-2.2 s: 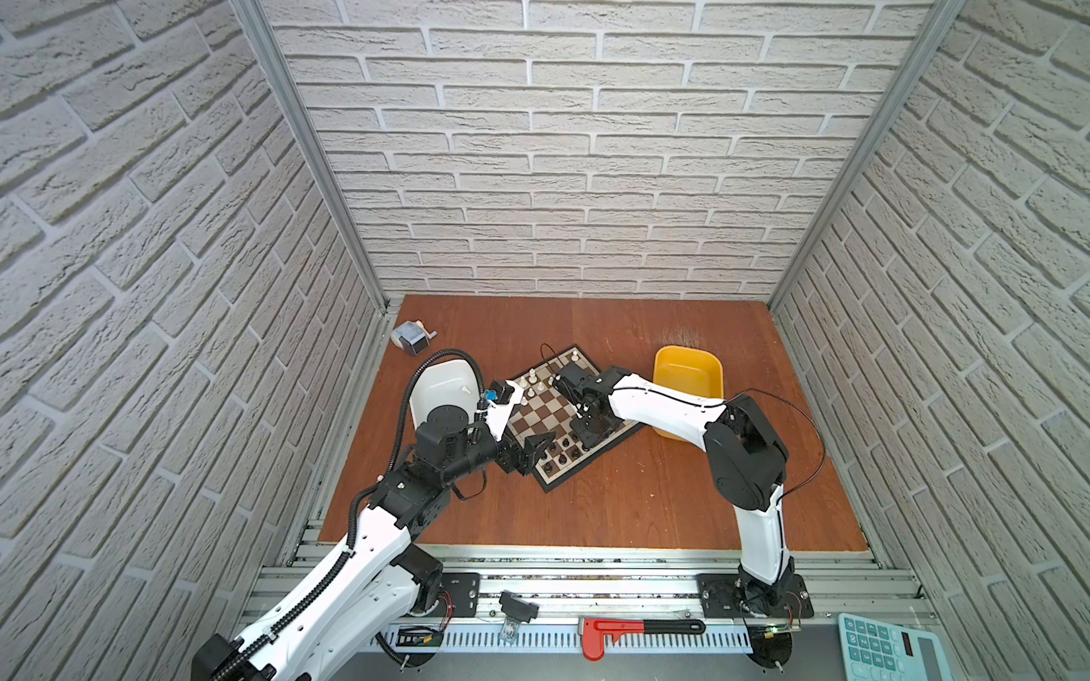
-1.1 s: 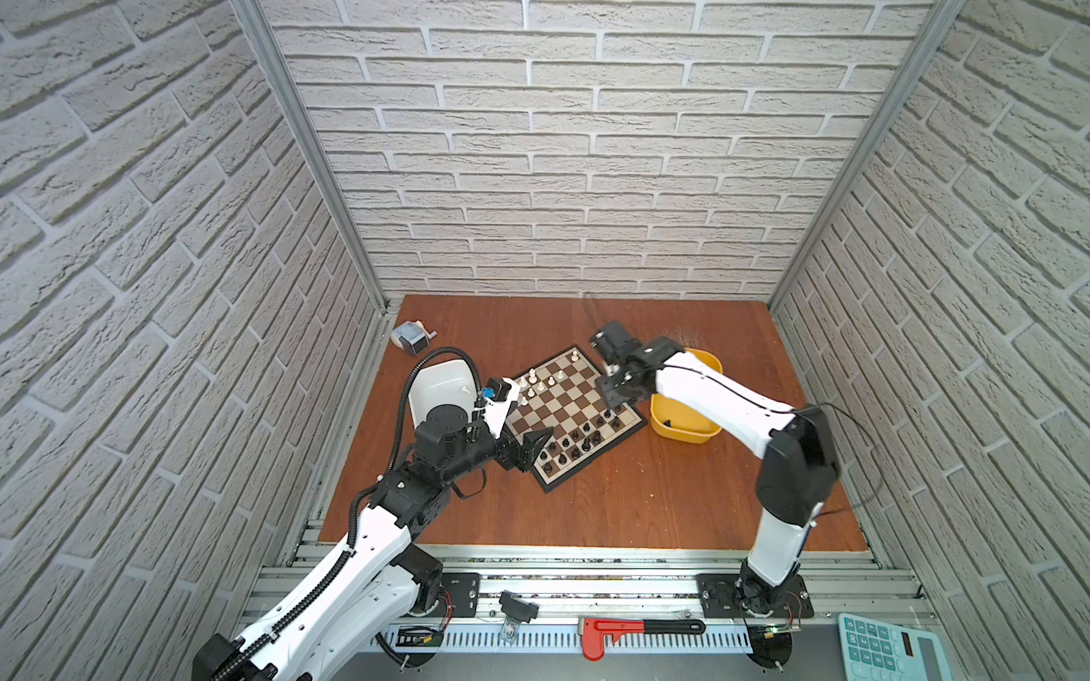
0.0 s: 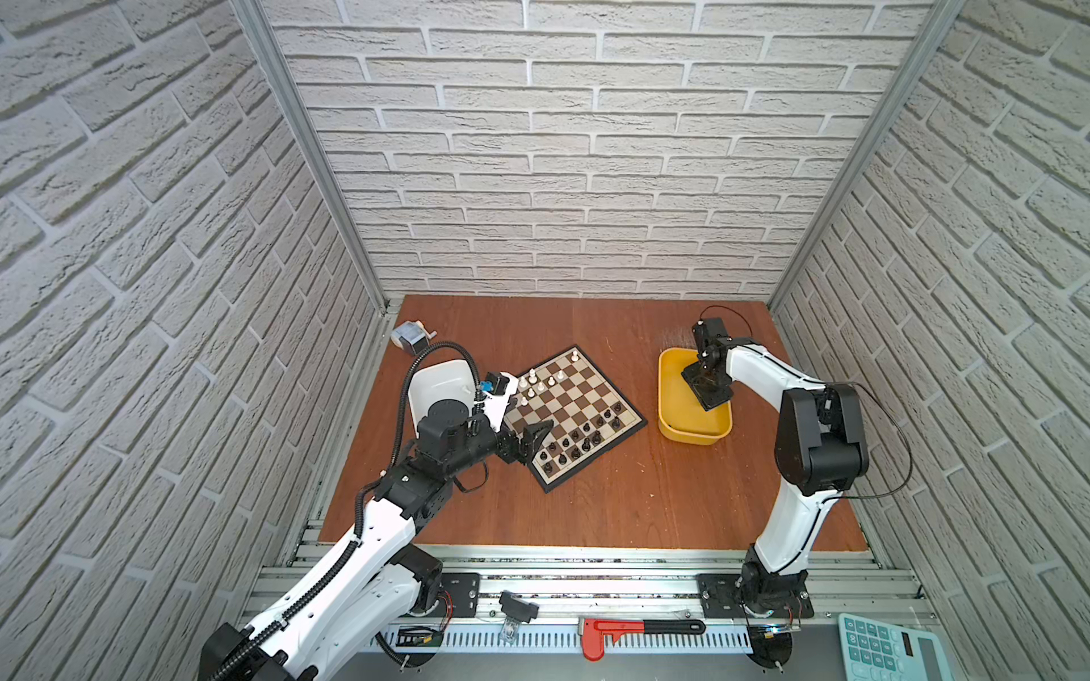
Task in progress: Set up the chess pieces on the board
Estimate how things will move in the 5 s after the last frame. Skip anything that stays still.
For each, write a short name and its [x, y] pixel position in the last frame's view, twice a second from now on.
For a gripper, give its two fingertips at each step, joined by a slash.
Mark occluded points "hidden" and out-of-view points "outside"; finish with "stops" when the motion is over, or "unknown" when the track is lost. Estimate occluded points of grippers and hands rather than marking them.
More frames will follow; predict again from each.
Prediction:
robot's left gripper: [518, 404]/[551, 423] [519, 402]/[552, 421] [520, 401]/[552, 420] [518, 398]/[550, 417] [517, 397]/[549, 417] [518, 400]/[550, 417] [537, 377]/[565, 382] [565, 381]/[585, 381] [577, 395]/[591, 394] [581, 394]/[591, 394] [587, 393]/[593, 393]
robot's right gripper: [693, 382]/[705, 402] [692, 389]/[700, 406] [695, 389]/[701, 403] [700, 393]/[702, 398] [697, 391]/[698, 393] [688, 386]/[691, 387] [640, 372]/[642, 371] [591, 396]/[592, 394] stops

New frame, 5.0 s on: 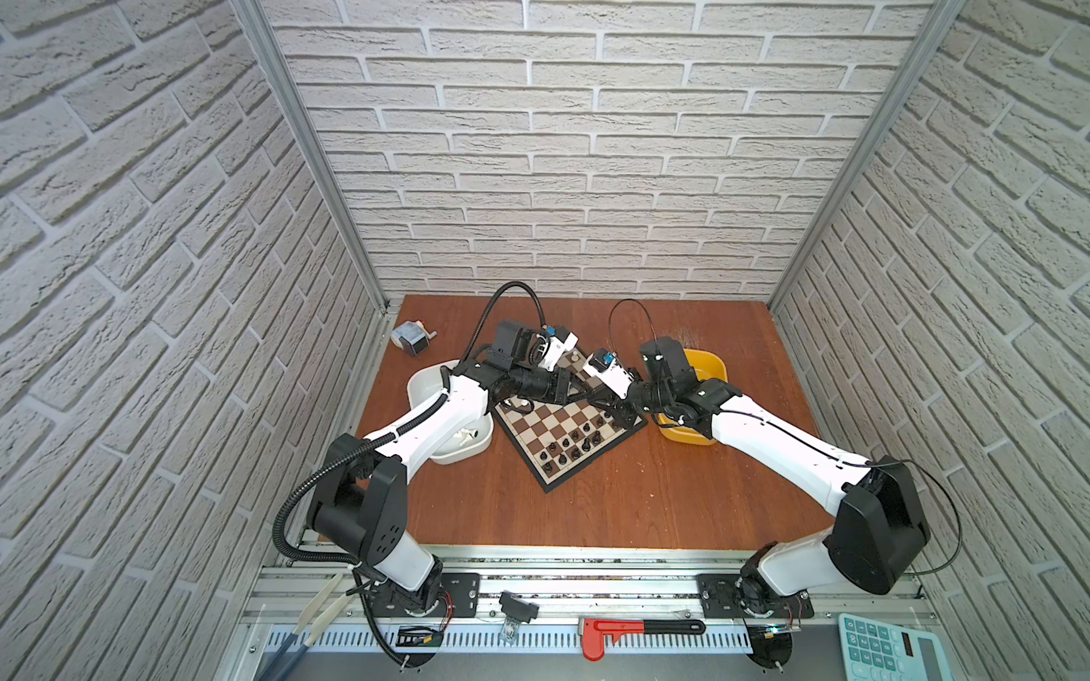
black chess piece: [589, 397] [585, 376] [581, 355] [582, 329] [589, 329] stops
robot's left gripper: [587, 393]/[593, 393] [588, 392]/[592, 392] [581, 364]/[584, 362] [577, 330]/[578, 327] [583, 328]/[585, 326] [591, 329]/[592, 327] stops
robot's right gripper: [588, 399]/[589, 397] [588, 398]/[589, 396] [600, 393]/[622, 367] [601, 347]/[605, 341] [605, 335]/[598, 333] [600, 332]/[596, 333] stops

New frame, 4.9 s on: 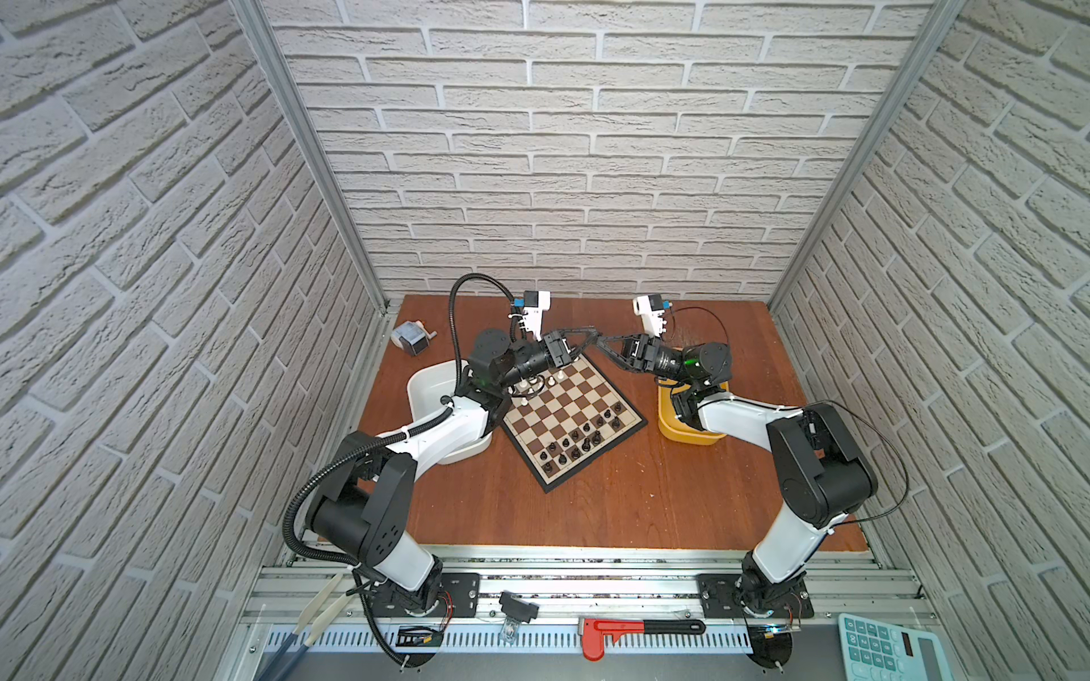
black chess piece: [596, 330] [594, 334] [594, 334] [597, 335] [599, 337] [612, 393] [619, 414] stops
robot's left gripper: [596, 335]/[597, 333] [595, 338]/[596, 336] [595, 338]/[596, 337] [595, 338]/[596, 337] [580, 343]/[593, 336] [532, 378]/[563, 399] [538, 394]/[567, 422] [538, 391]/[567, 419] stops
robot's right gripper: [598, 337]/[594, 339] [596, 336]/[593, 339] [598, 335]/[595, 337] [598, 336]/[597, 336] [602, 336]/[602, 336] [613, 367]/[616, 367] [631, 413]/[634, 412] [626, 415]/[630, 414] [626, 411]/[629, 409] [623, 412]/[632, 408] [662, 367]/[694, 367]

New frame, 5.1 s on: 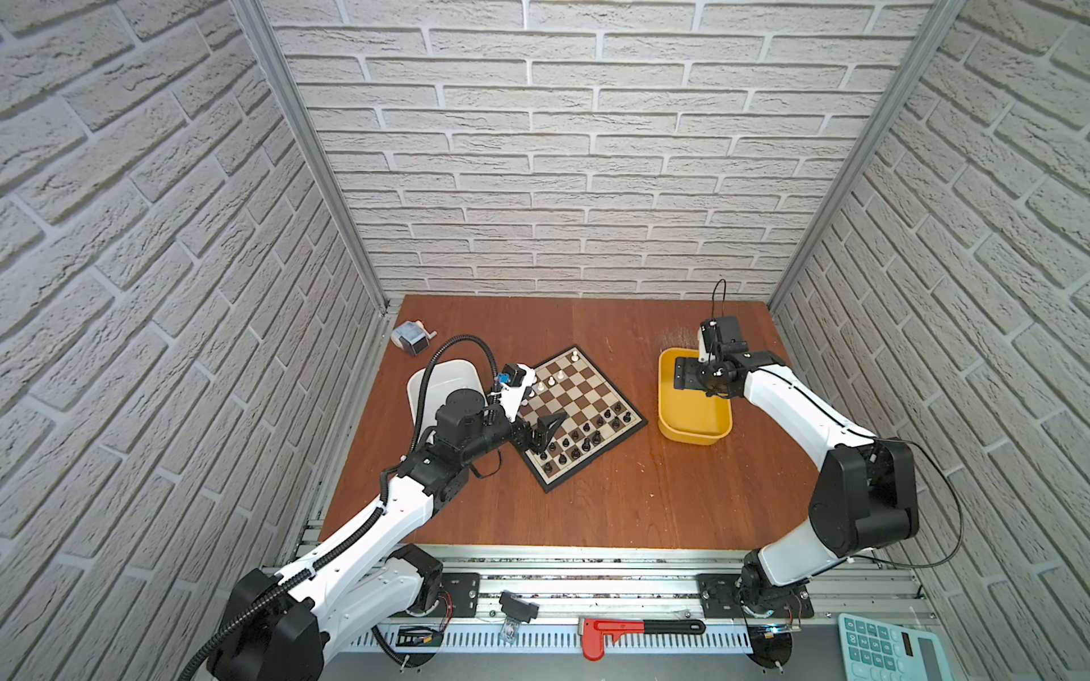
yellow plastic bin: [693, 395] [693, 395] [692, 398] [691, 398] [691, 398] [694, 401] [704, 376] [712, 375] [718, 383] [724, 392] [725, 402]
black chess piece: hidden hidden [671, 427] [671, 427] [671, 427] hidden [688, 414] [703, 418] [700, 407] [693, 390] [690, 400]
robot's right gripper: [674, 373]/[709, 376] [670, 414]/[701, 418] [676, 419]/[692, 421] [673, 396]/[686, 400] [727, 400]/[747, 413] [725, 431]/[732, 437] [739, 411]/[742, 412] [755, 389]/[758, 390] [759, 380]/[764, 380] [766, 375]/[769, 374] [768, 399]/[771, 399]

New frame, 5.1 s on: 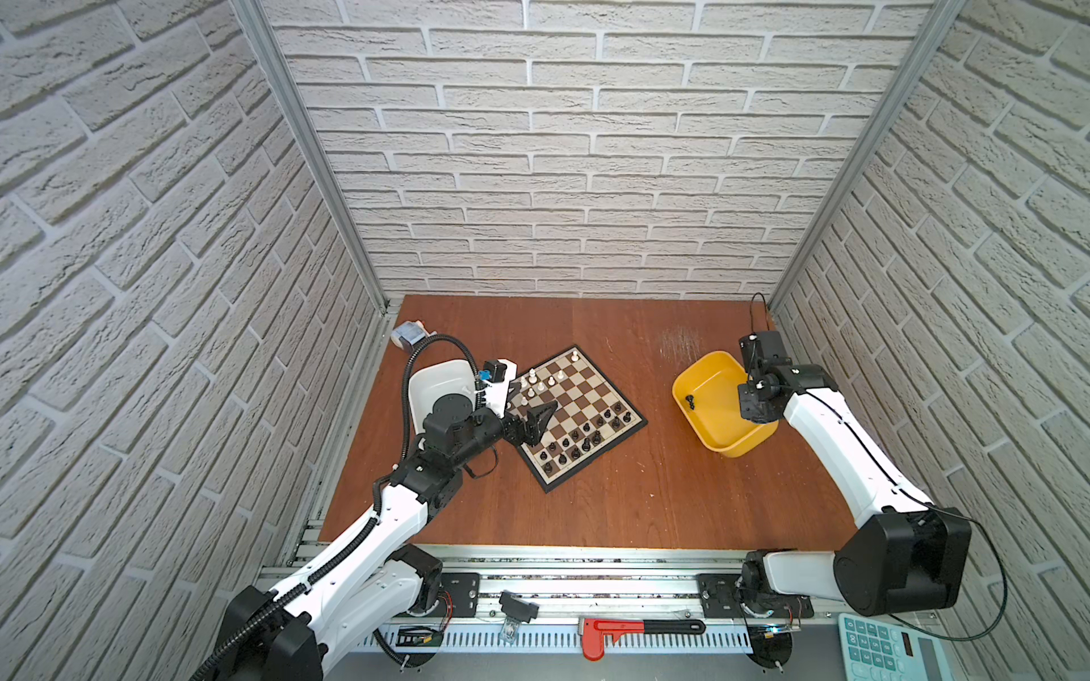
yellow plastic bin: [726, 403] [710, 407] [714, 407] [705, 412] stops
black chess piece: [690, 402] hidden hidden [671, 397] hidden hidden hidden hidden hidden [669, 381] [616, 391]
robot's left gripper: [522, 388]/[555, 403] [522, 388]/[555, 403] [521, 388]/[554, 403] [513, 389]/[548, 401] [510, 390]/[545, 400] [507, 391]/[542, 400] [506, 391]/[542, 400] [505, 392]/[541, 400] [509, 386]/[545, 393] [530, 380]/[564, 386] [568, 369]/[592, 374]
robot's right gripper: [768, 403]/[771, 402] [745, 426]/[754, 428] [718, 399]/[731, 402] [684, 427]/[696, 431] [670, 399]/[683, 405] [663, 392]/[676, 397] [664, 387]/[672, 389] [667, 390]/[671, 390] [670, 396]/[673, 397] [670, 392]/[673, 392] [615, 393]/[617, 391]

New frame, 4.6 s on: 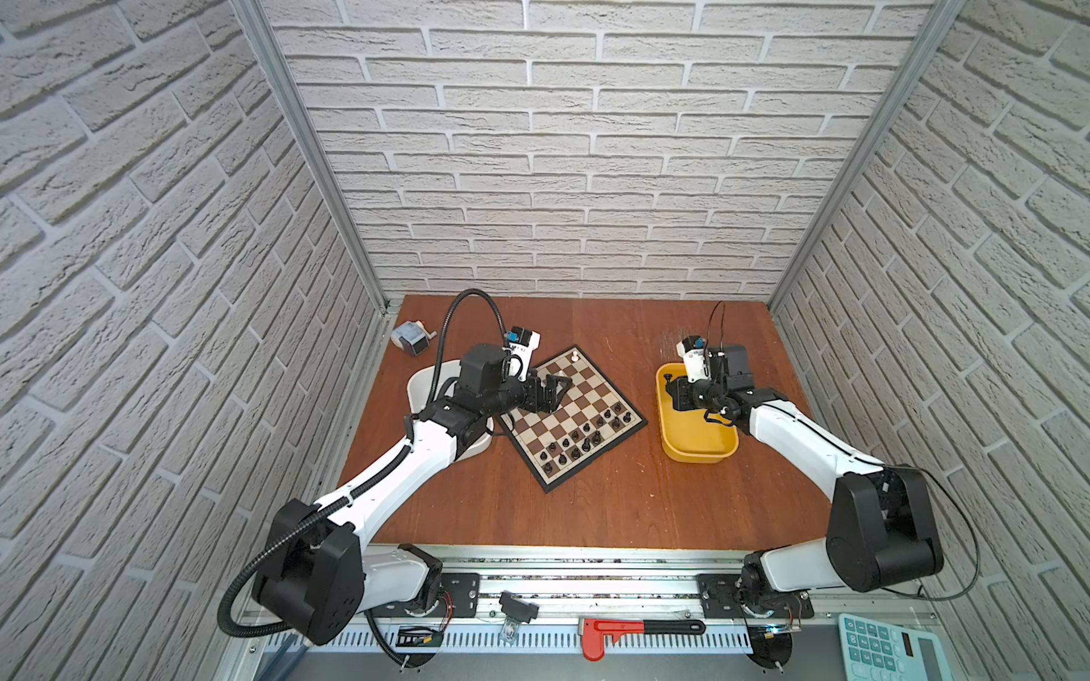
black chess piece: [669, 381] [603, 393] [599, 394] [596, 394] [593, 395] [590, 393] [585, 377] [577, 347] [586, 344] stops
robot's left gripper: [538, 375]/[569, 382] [574, 374]/[596, 377] [585, 388]/[597, 387] [586, 390]/[595, 388] [587, 392]/[593, 391] [588, 394]/[592, 393] [579, 377]/[583, 375] [574, 349]/[576, 346] [581, 343]/[583, 341] stops
robot's right gripper: [666, 386]/[668, 386] [604, 393]/[605, 392] [591, 399]/[593, 397] [591, 400]/[592, 398] [591, 400]/[592, 398] [591, 401]/[592, 399] [607, 381]/[617, 371] [603, 357]/[608, 356] [598, 348]/[596, 348] [588, 349]/[587, 350] [588, 347]/[587, 347]

